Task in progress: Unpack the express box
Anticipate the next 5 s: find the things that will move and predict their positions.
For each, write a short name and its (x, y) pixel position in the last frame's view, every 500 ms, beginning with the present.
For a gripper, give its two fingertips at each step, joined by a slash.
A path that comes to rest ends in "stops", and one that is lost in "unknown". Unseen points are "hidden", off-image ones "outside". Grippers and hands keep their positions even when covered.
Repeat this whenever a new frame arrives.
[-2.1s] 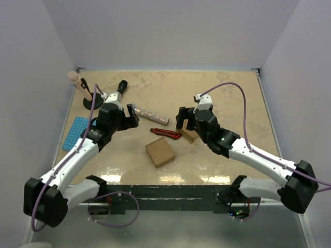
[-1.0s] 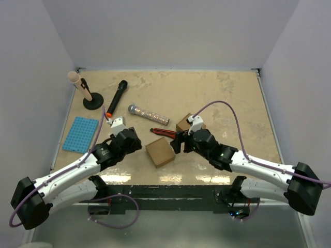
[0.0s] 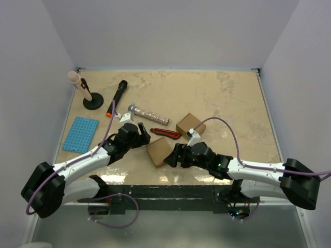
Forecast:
robot's left gripper: (137, 139)/(149, 136) (144, 145)/(149, 144) (144, 148)/(149, 147) (133, 150)/(142, 148) (140, 155)/(143, 154) (143, 156)/(145, 156) (139, 155)/(141, 154) (141, 156)/(141, 156) (146, 156)/(146, 156) (149, 158)/(149, 158) (148, 155)/(148, 155)
robot's right gripper: (164, 160)/(176, 159) (162, 159)/(174, 158) (163, 147)/(176, 146) (166, 149)/(178, 147) (164, 159)/(176, 157) (161, 152)/(172, 151) (170, 144)/(178, 143) (176, 159)/(178, 159) (170, 162)/(170, 162) (172, 156)/(172, 156) (173, 157)/(174, 157)

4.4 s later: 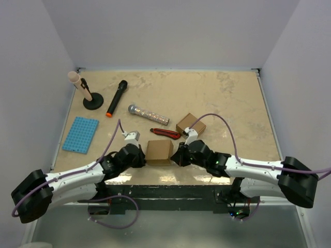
plain brown cardboard box: (159, 152) (162, 152) (164, 151) (166, 151) (168, 150) (170, 150) (173, 149) (175, 148) (177, 148) (179, 147) (182, 147)
robot's left gripper: (148, 159)/(148, 159) (148, 156)/(148, 156) (149, 152)/(149, 152) (149, 149)/(149, 149) (146, 149)/(147, 149) (146, 145)/(148, 145) (130, 146)/(147, 142) stops
robot's right gripper: (171, 158)/(171, 158) (173, 157)/(173, 157) (174, 156)/(175, 156) (174, 153)/(177, 153) (173, 150)/(188, 148) (168, 147)/(183, 142) (160, 148)/(175, 137) (152, 154)/(165, 141) (152, 157)/(166, 144) stops

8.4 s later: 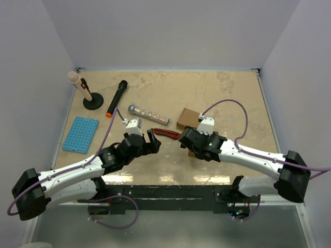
taped brown cardboard box: (190, 121) (190, 121) (190, 121) (189, 121) (188, 120) (184, 119) (179, 116) (174, 115) (171, 114) stops
glittery silver microphone: (148, 115) (148, 115) (148, 115) (148, 115) (148, 115) (147, 115) (146, 115) (142, 114) (139, 113) stops
robot's left gripper: (145, 143)/(160, 142) (149, 136)/(165, 135) (161, 119)/(169, 118) (169, 111)/(181, 110) (173, 116)/(183, 115) (177, 115)/(181, 115) (169, 111)/(174, 111) (162, 109)/(168, 109) (155, 103)/(166, 102) (154, 107)/(154, 107) (156, 113)/(156, 113)
robot's right gripper: (187, 140)/(205, 144) (172, 116)/(192, 120) (194, 99)/(208, 106) (194, 105)/(209, 113) (189, 113)/(202, 119) (190, 112)/(198, 116) (183, 107)/(191, 110) (175, 106)/(184, 109) (175, 100)/(188, 104) (189, 109)/(189, 109) (185, 112)/(185, 112)

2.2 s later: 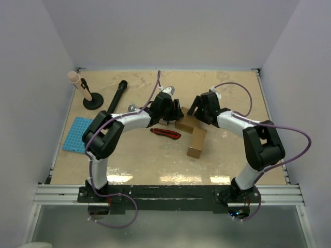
taped brown cardboard box: (188, 120) (182, 117) (177, 115) (172, 114) (171, 114) stops
glittery silver microphone: (148, 115) (147, 115) (144, 114) (140, 113) (139, 113) (139, 113) (138, 114) (137, 115) (136, 116) stops
robot's left gripper: (175, 116)/(183, 116) (176, 114)/(180, 114) (165, 110)/(170, 110) (160, 107)/(166, 106) (154, 104)/(161, 103) (155, 110)/(155, 110) (157, 113)/(157, 113) (158, 112)/(158, 112) (158, 109)/(158, 109) (158, 109)/(158, 109) (159, 106)/(159, 106)
robot's right gripper: (189, 112)/(201, 118) (190, 111)/(198, 114) (179, 110)/(187, 112) (173, 106)/(183, 109) (182, 101)/(190, 103) (188, 112)/(189, 112) (182, 112)/(183, 112) (182, 111)/(182, 111) (181, 106)/(182, 106) (181, 107)/(182, 107) (182, 112)/(182, 112)

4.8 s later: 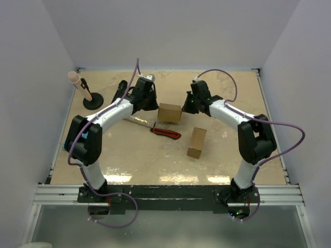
robot's left gripper: (158, 107)/(158, 107) (161, 105)/(161, 105) (161, 104)/(161, 104) (155, 110)/(161, 109) (153, 112)/(156, 112) (156, 115)/(157, 115) (157, 116)/(157, 116) (158, 113)/(158, 113) (159, 109)/(159, 109) (156, 110)/(156, 110) (155, 110)/(156, 110)
robot's right gripper: (182, 110)/(182, 110) (182, 111)/(183, 112) (182, 109)/(184, 110) (181, 108)/(190, 110) (187, 109)/(188, 109) (181, 117)/(181, 117) (181, 112)/(181, 112) (181, 110)/(182, 110) (181, 113)/(181, 113) (179, 109)/(182, 109) (179, 107)/(184, 108)

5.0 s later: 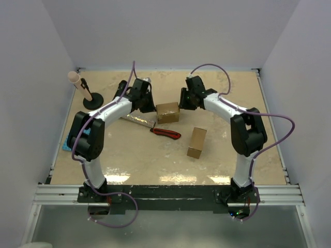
red and black utility knife: (166, 133) (166, 133) (166, 133) (166, 133) (166, 133) (166, 133) (166, 134) (158, 142) (157, 142) (157, 143) (159, 145)
robot's left gripper: (155, 111)/(156, 110) (150, 113)/(155, 112) (141, 110)/(155, 106) (131, 110)/(144, 107) (123, 129)/(139, 124) (125, 134)/(139, 129) (125, 136)/(139, 131) (125, 138)/(139, 133) stops
robot's right gripper: (179, 107)/(184, 108) (177, 107)/(187, 108) (181, 100)/(193, 102) (174, 102)/(185, 100) (165, 131)/(179, 125) (159, 135)/(173, 127) (158, 137)/(171, 130) (151, 145)/(164, 138) (152, 145)/(167, 135) (151, 149)/(164, 139) (159, 149)/(165, 145)

